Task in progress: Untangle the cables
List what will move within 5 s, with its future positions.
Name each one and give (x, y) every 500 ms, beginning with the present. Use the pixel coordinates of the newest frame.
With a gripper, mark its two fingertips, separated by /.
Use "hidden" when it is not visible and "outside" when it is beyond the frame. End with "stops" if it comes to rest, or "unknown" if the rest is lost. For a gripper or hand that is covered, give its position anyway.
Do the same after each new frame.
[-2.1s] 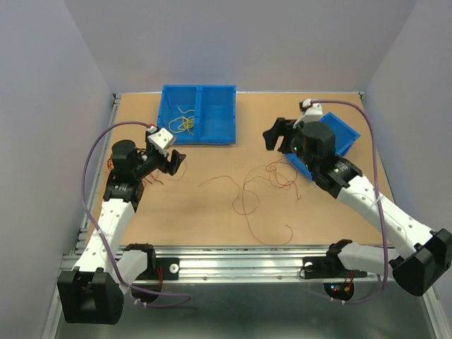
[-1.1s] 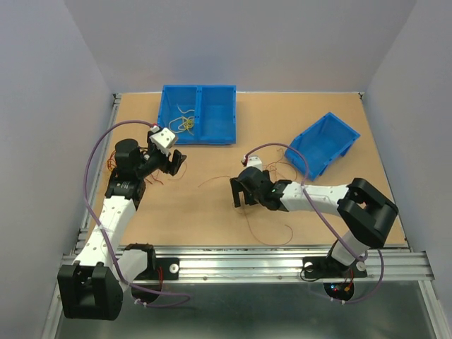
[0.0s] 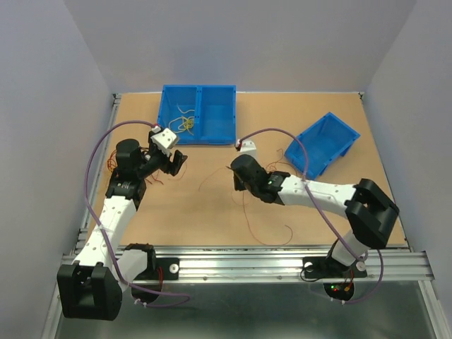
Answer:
thin orange cable: (246, 205) (240, 177) (225, 160) (222, 152) (225, 155) (226, 159) stops
thin dark red cable: (281, 174) (267, 171) (225, 165) (225, 165) (225, 165) (225, 165) (225, 165) (225, 165) (225, 165) (225, 165) (228, 167)
robot's left gripper: (173, 144)/(187, 156) (166, 141)/(182, 152) (163, 140)/(180, 150) (173, 146)/(187, 155) (166, 138)/(182, 147) (163, 138)/(180, 146) (163, 138)/(180, 146) (163, 138)/(180, 146) (166, 139)/(182, 148) (169, 141)/(184, 150) (169, 141)/(184, 151)
robot's right gripper: (237, 176)/(237, 176) (211, 112)/(211, 112) (206, 82)/(206, 82) (209, 82)/(209, 82) (223, 102)/(223, 102) (219, 115)/(219, 115) (218, 125)/(219, 125) (211, 103)/(222, 101) (232, 147)/(249, 142) (216, 181)/(232, 172) (218, 174)/(221, 172)

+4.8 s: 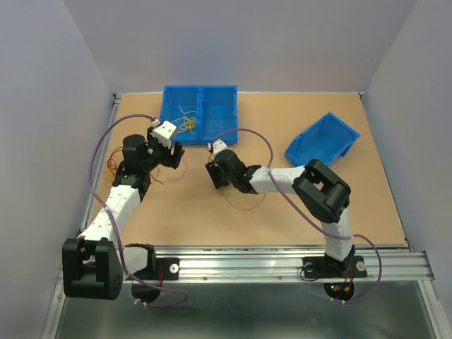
thin orange cable: (227, 161) (227, 161) (229, 161) (229, 161) (229, 161) (228, 158) (225, 146) (221, 132) (218, 127) (218, 129) (220, 135)
thin dark red cable: (225, 166) (232, 169) (252, 151) (293, 135) (309, 139) (315, 147) (308, 154) (304, 158) stops
robot's left gripper: (169, 141)/(184, 150) (175, 144)/(189, 155) (203, 159)/(213, 173) (224, 180)/(229, 198) (235, 189)/(236, 209) (241, 196)/(241, 199) (240, 181)/(240, 181) (233, 111)/(233, 111) (220, 107)/(220, 107) (218, 107)/(225, 115) (216, 92)/(227, 104)
robot's right gripper: (215, 178)/(224, 172) (219, 170)/(219, 170) (243, 145)/(243, 145) (294, 117)/(294, 117) (319, 115)/(319, 115) (342, 125)/(342, 125) (323, 141)/(325, 142) (317, 129)/(330, 137) (311, 134)/(323, 141) (293, 156)/(305, 159) (298, 161)/(309, 164)

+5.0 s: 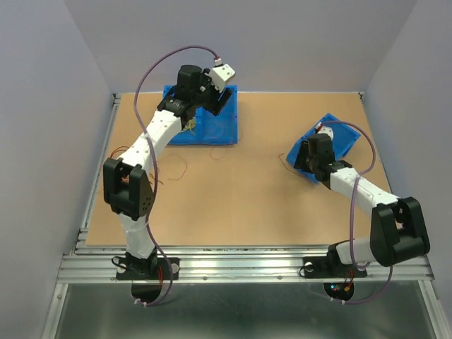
thin dark red cable: (304, 158) (308, 156) (311, 152) (311, 148) (322, 147) (329, 149) (327, 153) (321, 155) stops
robot's left gripper: (216, 92)/(227, 104) (224, 123)/(235, 135) (226, 128)/(236, 140) (227, 132)/(237, 144) (226, 131)/(236, 143) (226, 131)/(236, 143) (226, 132)/(236, 144) (227, 132)/(237, 145) (228, 133)/(237, 145) (226, 134)/(236, 145) (218, 141)/(228, 152)
robot's right gripper: (298, 161)/(309, 164) (303, 161)/(303, 161) (325, 144)/(325, 144) (340, 135)/(340, 135) (358, 134)/(358, 134) (367, 137)/(367, 137) (354, 141)/(354, 141) (330, 143)/(330, 143) (316, 142)/(325, 146) (312, 133)/(323, 137) (293, 138)/(306, 141)

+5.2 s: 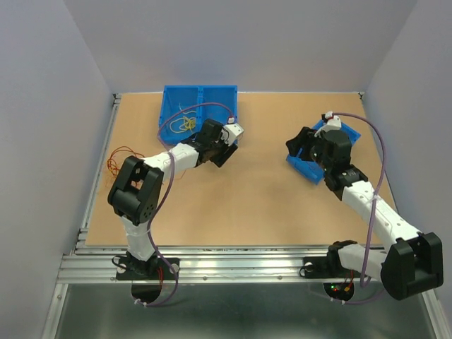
thin orange cable: (220, 135) (220, 135) (222, 135) (223, 129) (219, 123) (220, 123) (219, 113) (214, 101) (211, 106) (217, 116) (218, 117)
robot's left gripper: (214, 148)/(225, 159) (220, 154)/(223, 157) (235, 160)/(235, 160) (241, 138)/(241, 138) (214, 112)/(214, 112) (210, 104)/(210, 104) (232, 116)/(232, 116) (200, 59)/(200, 59) (208, 92)/(208, 92) (218, 106)/(218, 106) (205, 115)/(218, 122)
robot's right gripper: (288, 141)/(301, 143) (292, 148)/(305, 150) (293, 152)/(306, 154) (293, 152)/(305, 154) (292, 154)/(305, 156) (292, 155)/(304, 156) stops

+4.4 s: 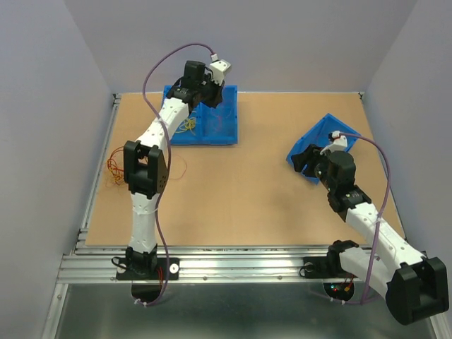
thick red cable: (130, 167) (130, 167) (130, 167) (130, 167) (130, 168) (180, 172) (219, 186) (226, 189) (222, 182) (209, 147) (228, 171)
tangle of red, orange and yellow cables: (136, 172) (136, 172) (136, 172) (136, 172) (137, 174) (181, 176) (215, 193) (215, 194) (208, 186) (174, 140) (199, 184)
robot's left gripper: (221, 100)/(221, 100) (208, 118)/(218, 123) (187, 100)/(205, 109) (128, 151)/(151, 161) (120, 173)/(128, 176) (178, 172)/(178, 172) (219, 181)/(219, 181) (222, 180)/(222, 180) (212, 168)/(212, 168) (138, 105)/(138, 105) (132, 118)/(158, 126)
robot's right gripper: (292, 156)/(303, 158) (291, 156)/(302, 158) (285, 159)/(297, 160) (270, 166)/(286, 165) (269, 170)/(285, 168) (257, 179)/(272, 175) (235, 197)/(246, 187) (231, 190)/(242, 182) (233, 173)/(233, 173) (259, 166)/(259, 166) (283, 165)/(283, 165)

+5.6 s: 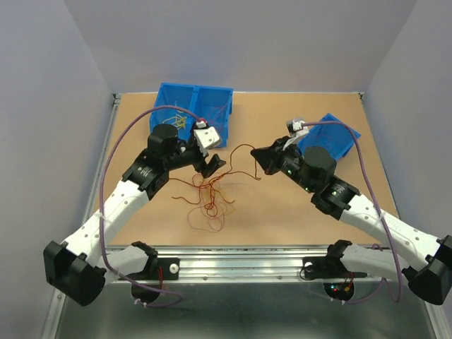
thick red cable: (226, 172) (227, 166) (233, 144) (270, 71) (312, 84) (306, 98) (332, 120) (332, 132) (321, 141) (311, 153) (311, 154)
tangle of red, orange and yellow cables: (209, 198) (213, 198) (221, 183) (222, 179) stops
robot's left gripper: (214, 141)/(225, 161) (231, 136)/(239, 152) (234, 140)/(241, 149) (233, 155)/(239, 163) (202, 134)/(212, 141) (182, 122)/(194, 128) (183, 125)/(196, 131) stops
robot's right gripper: (252, 150)/(252, 150) (248, 143)/(248, 143) (240, 105)/(240, 105) outside outside (329, 47)/(329, 47) (367, 67)/(367, 67) (368, 87)/(368, 87) (346, 122)/(346, 122) (330, 148)/(330, 148) (328, 141)/(328, 141)

